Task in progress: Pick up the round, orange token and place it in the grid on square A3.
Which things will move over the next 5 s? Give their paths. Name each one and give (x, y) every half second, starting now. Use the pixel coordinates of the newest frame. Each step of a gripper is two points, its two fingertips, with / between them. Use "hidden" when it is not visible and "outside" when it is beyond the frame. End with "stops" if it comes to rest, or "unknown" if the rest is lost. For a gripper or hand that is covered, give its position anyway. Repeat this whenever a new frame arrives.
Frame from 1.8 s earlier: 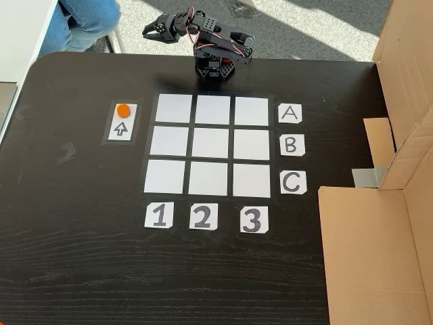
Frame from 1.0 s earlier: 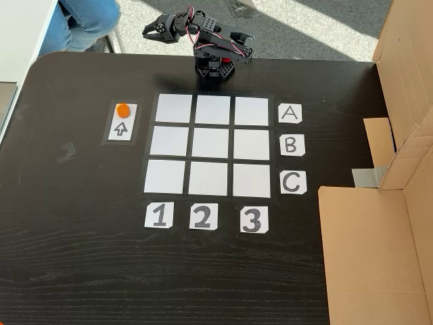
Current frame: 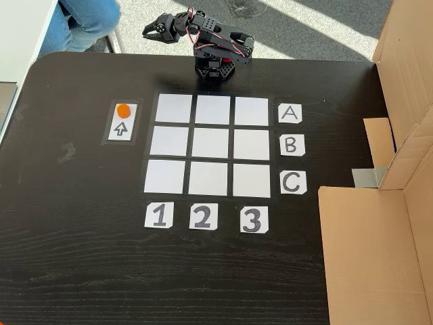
gripper: (143, 36)/(143, 36) (138, 38)/(138, 38) (133, 42)/(121, 37) (129, 44)/(107, 40) (122, 57)/(98, 60) (120, 74)/(97, 82) (122, 89)/(101, 100) (124, 100)/(106, 114) (126, 103)/(110, 118) (128, 106)/(113, 122) (129, 108)/(124, 114)

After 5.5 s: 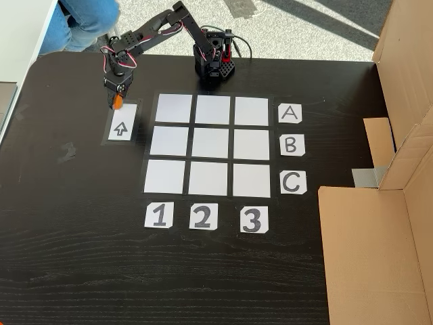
round orange token: (117, 102) (137, 90) (180, 89) (214, 90) (233, 90) (241, 96) (245, 104) (248, 108) stops
gripper: (120, 102)/(114, 107) (139, 90)/(139, 96) (182, 89)/(188, 93) (215, 94)/(224, 95) (228, 93)/(237, 93) (238, 100)/(247, 99) (239, 106)/(247, 105) (245, 112)/(253, 111) (244, 111)/(254, 111) (241, 108)/(273, 109) (227, 111)/(260, 116)

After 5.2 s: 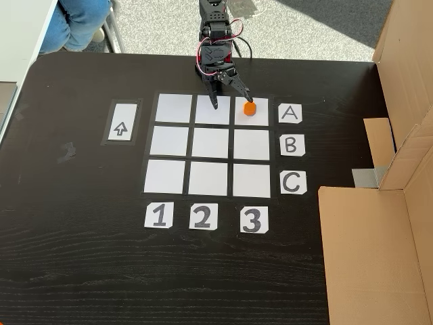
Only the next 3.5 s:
gripper: (217, 106)/(250, 111) (130, 31)/(129, 27) outside (138, 18)/(138, 17) (142, 34)/(142, 34) stops

